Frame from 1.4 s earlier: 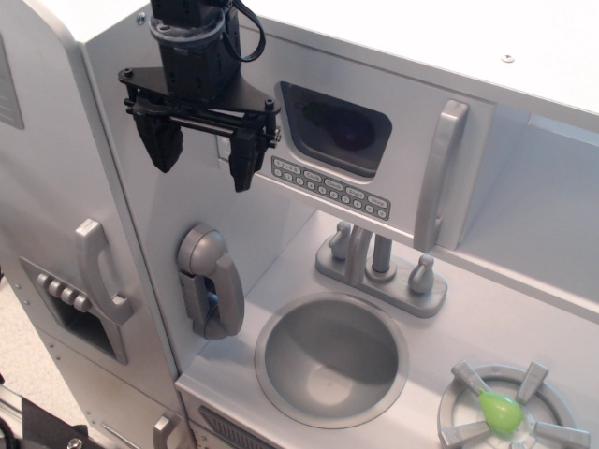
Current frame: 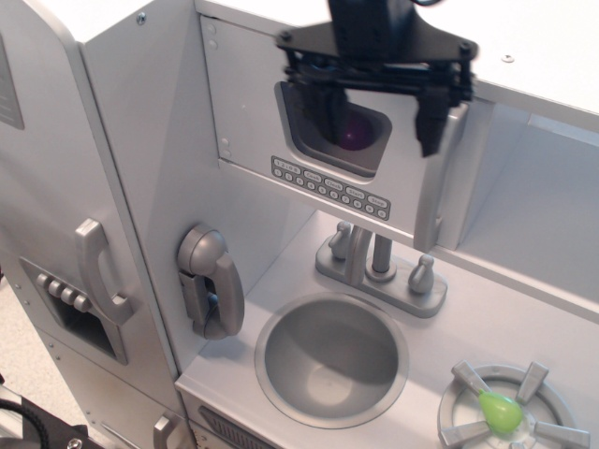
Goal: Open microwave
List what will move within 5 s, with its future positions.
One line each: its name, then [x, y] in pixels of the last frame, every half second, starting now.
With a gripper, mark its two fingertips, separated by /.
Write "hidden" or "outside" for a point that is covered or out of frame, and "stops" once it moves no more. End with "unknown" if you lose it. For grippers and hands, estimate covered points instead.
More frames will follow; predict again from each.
white microwave door: [339, 132] [339, 132] [339, 132] [339, 132] [328, 147] [324, 152] [324, 152] [324, 152] [322, 153] [283, 177] [183, 200]
black robot gripper: [337, 143]/[429, 155] [378, 167]/[464, 178] [400, 176]/[458, 186] [418, 184]/[452, 192] [387, 210]/[422, 221] [342, 231]/[416, 250] [428, 226]/[499, 248] [513, 221]/[582, 247] [474, 197]/[570, 224] [371, 196]/[456, 233] [216, 210]/[291, 244]

